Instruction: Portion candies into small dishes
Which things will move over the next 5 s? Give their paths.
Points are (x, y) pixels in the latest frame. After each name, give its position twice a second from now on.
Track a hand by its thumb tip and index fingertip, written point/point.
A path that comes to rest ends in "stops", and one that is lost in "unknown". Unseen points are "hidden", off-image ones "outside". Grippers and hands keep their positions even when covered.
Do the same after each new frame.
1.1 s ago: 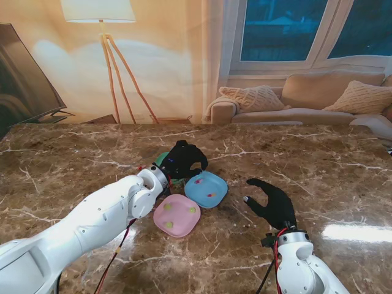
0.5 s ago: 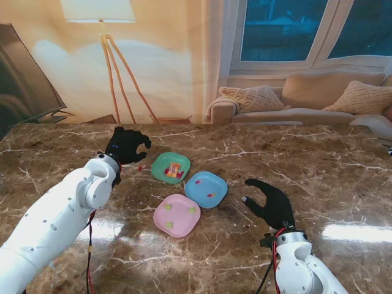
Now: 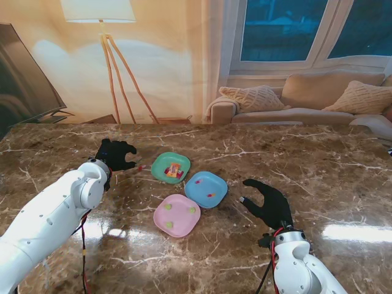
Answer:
left robot hand: (135, 164)/(135, 153) (140, 168)/(137, 158) (139, 169)/(139, 161) (139, 171)/(141, 165) (138, 173)/(143, 168) (138, 172)/(142, 169) (138, 172)/(141, 170) (137, 172)/(140, 170) (137, 172)/(139, 170) stops

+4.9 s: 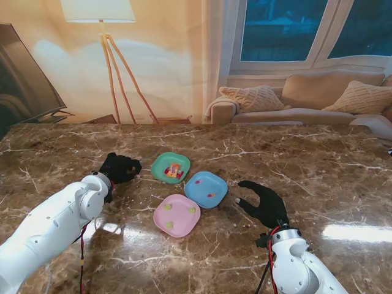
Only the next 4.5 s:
small red wrapped candy: (137, 175) (140, 167) (175, 160) (196, 174) (204, 182) (203, 185) (201, 187) stops
left robot hand: (135, 176)/(137, 173) (138, 167)/(141, 165) (173, 160)/(176, 158) (194, 173)/(197, 172) (202, 181)/(206, 180) (195, 183)/(197, 177) (184, 181)/(183, 168) (173, 185)/(169, 166) (163, 205)/(160, 184) (162, 206)/(159, 186)
right robot hand: (236, 200)/(238, 184) (237, 199)/(239, 183) (240, 199)/(243, 183) (242, 199)/(244, 183) (243, 199)/(245, 183) (242, 199)/(244, 183) (240, 199)/(242, 182) (237, 199)/(238, 181) (229, 201)/(231, 179) (225, 205)/(227, 182)

